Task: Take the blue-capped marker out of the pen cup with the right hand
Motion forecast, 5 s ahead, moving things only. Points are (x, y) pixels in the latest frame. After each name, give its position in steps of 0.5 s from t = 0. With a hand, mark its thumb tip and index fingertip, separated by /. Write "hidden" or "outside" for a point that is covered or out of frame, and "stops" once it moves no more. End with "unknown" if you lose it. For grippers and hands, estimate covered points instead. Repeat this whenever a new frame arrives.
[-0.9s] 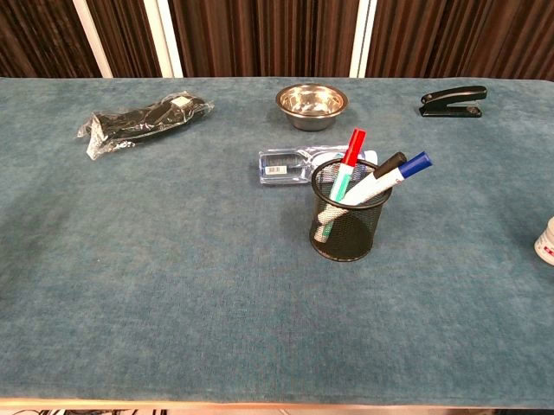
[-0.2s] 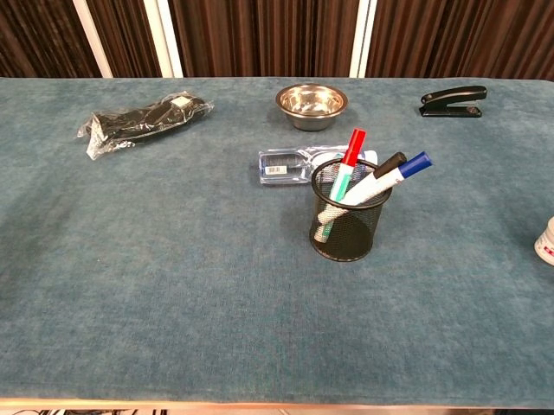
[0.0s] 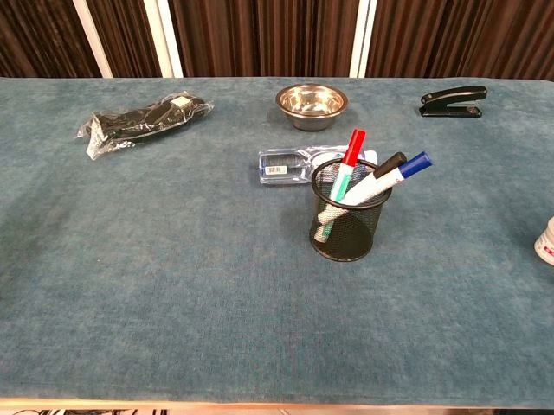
blue-capped white marker: (374, 189) (374, 189) (374, 189) (374, 189) (374, 189) (374, 189) (374, 189) (372, 189) (378, 178) (425, 101) (471, 70)
right robot hand with orange thumb: outside outside outside (471, 182)/(461, 163) (449, 170)/(443, 151) (424, 165)/(421, 147) (425, 165)/(422, 152) (421, 164)/(422, 154) (423, 147)/(425, 138) outside outside

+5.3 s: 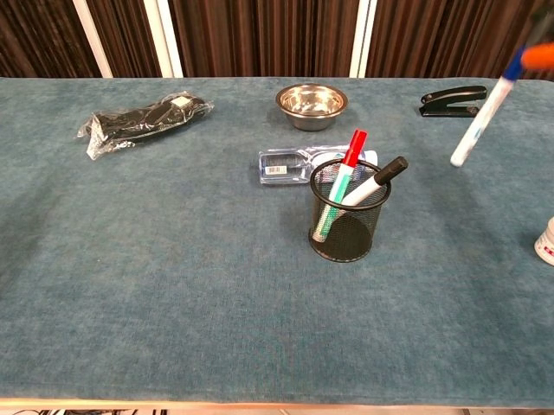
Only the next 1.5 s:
blue-capped white marker: (490, 107) (462, 168) (412, 193) (396, 210)
right robot hand with orange thumb: (522, 59)/(525, 48) (494, 128)/(491, 110) (486, 150)/(466, 90) (524, 130)/(507, 50)

